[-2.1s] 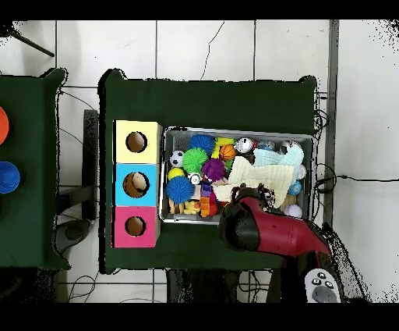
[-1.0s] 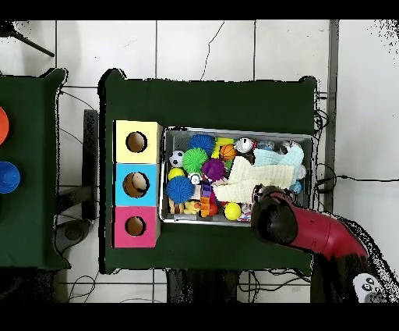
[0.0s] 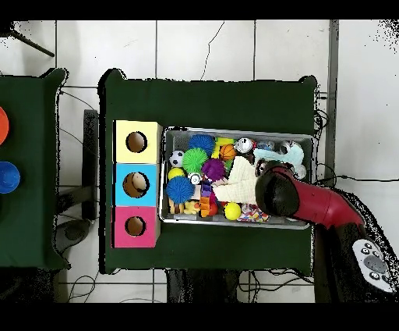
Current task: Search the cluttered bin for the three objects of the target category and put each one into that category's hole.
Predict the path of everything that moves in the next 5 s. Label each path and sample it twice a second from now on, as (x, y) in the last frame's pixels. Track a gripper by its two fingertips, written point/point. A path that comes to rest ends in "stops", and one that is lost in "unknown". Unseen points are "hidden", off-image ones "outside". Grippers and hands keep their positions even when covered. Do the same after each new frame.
cream cloth: (256, 181) (254, 182) (254, 184) (254, 184) (254, 184) (254, 184) (254, 184) (254, 184) (254, 184) (253, 186) (252, 189)
gripper: (269, 159)/(281, 160) (268, 144)/(281, 145) (267, 134)/(280, 135) (264, 128)/(277, 129) (264, 125)/(277, 126) (259, 129)/(271, 130) (259, 129)/(271, 129) (262, 132)/(274, 132) (273, 141)/(285, 142) (274, 151)/(287, 152) (271, 158)/(283, 160)

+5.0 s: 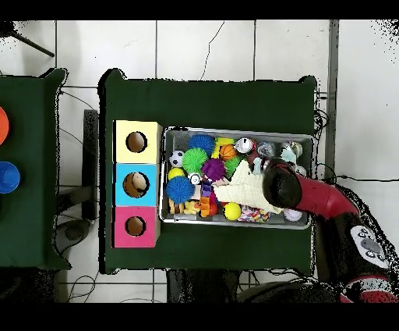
cream cloth: (252, 189) (251, 190) (250, 191) (249, 192) (248, 197) (249, 207) (249, 215) (250, 217) (251, 211) (252, 208) (255, 198)
light blue cloth: (277, 166) (276, 167) (275, 168) (273, 169) (266, 174) (256, 186) (253, 202) (256, 205) (261, 197) (266, 187) (270, 166)
gripper: (271, 158)/(283, 160) (263, 158)/(274, 161) (254, 159)/(265, 161) (252, 159)/(263, 161) (240, 175)/(251, 176) (240, 190)/(252, 191) (244, 198)/(256, 199) (248, 197)/(260, 199) (260, 180)/(267, 181) (259, 176)/(266, 177) (263, 148)/(270, 148)

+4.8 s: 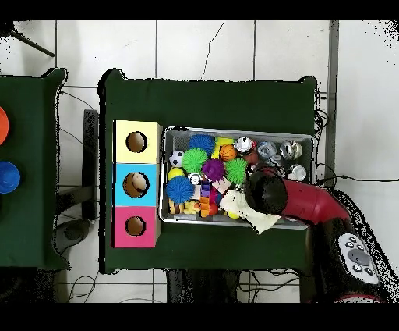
cream cloth: (252, 207) (258, 185) (258, 180) (250, 193) (245, 193) (244, 187) (245, 180) (244, 181) (245, 184) (245, 186) (246, 187)
light blue cloth: (268, 182) (273, 143) (277, 130) (275, 151) (266, 157) (255, 152) (244, 150) (249, 150) (253, 153) (256, 155) (257, 157)
multicolored patterned cloth: hidden hidden hidden (258, 185) (254, 185) (247, 183) (241, 180) (243, 181) (245, 183) (247, 184) (248, 185)
silver-topped drink can: (244, 146) hidden hidden (243, 146) (240, 144) (235, 143) stops
gripper: (260, 169)/(267, 169) (262, 130)/(269, 130) (277, 110)/(285, 112) (277, 159)/(282, 162) (260, 162)/(265, 165) (253, 157)/(259, 159) (234, 158)/(246, 159) (240, 161)/(252, 163) (248, 164)/(261, 166) (248, 169)/(260, 172) (250, 169)/(262, 171)

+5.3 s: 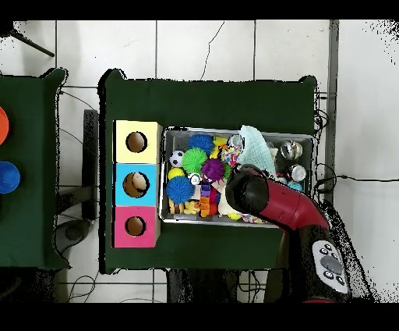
gripper: (246, 167)/(258, 170) (245, 165)/(257, 169) (247, 165)/(257, 168) (252, 166)/(257, 168) (249, 170)/(255, 172) (247, 173)/(253, 174) (256, 149)/(262, 151) (253, 136)/(260, 138) (229, 154)/(236, 157) (218, 160)/(224, 163) (205, 163)/(211, 167)

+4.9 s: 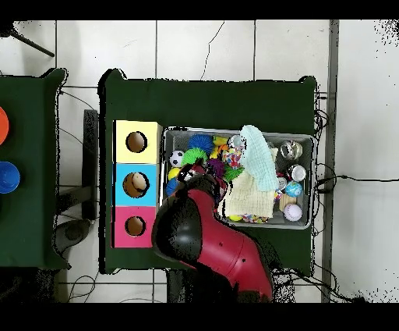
clear plastic bottle: (199, 170) (180, 174) (158, 181) (149, 178) (151, 170) (151, 162) (149, 150) (141, 142) (138, 142) (136, 146) (130, 159)
gripper: (209, 161)/(215, 165) (193, 164)/(199, 168) (162, 175)/(168, 179) (152, 171)/(158, 175) (157, 163)/(163, 168) (157, 156)/(163, 161) (155, 143)/(160, 148) (146, 136)/(152, 140) (143, 137)/(149, 142) (139, 140)/(144, 145) (134, 152)/(139, 157)

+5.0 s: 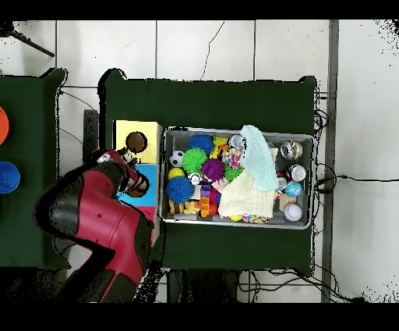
clear plastic bottle: (130, 159) (132, 159) (140, 161) (145, 162) (150, 161) (153, 162) (149, 168) (145, 177) (145, 178) (140, 179) (140, 179)
gripper: (134, 152)/(139, 157) (136, 154)/(141, 159) (144, 153)/(149, 159) (147, 153)/(152, 158) (157, 151)/(161, 156) (160, 154)/(165, 160) (154, 161)/(159, 166) (150, 171)/(154, 177) (150, 171)/(153, 177) (144, 172)/(148, 178) (142, 166)/(148, 177)

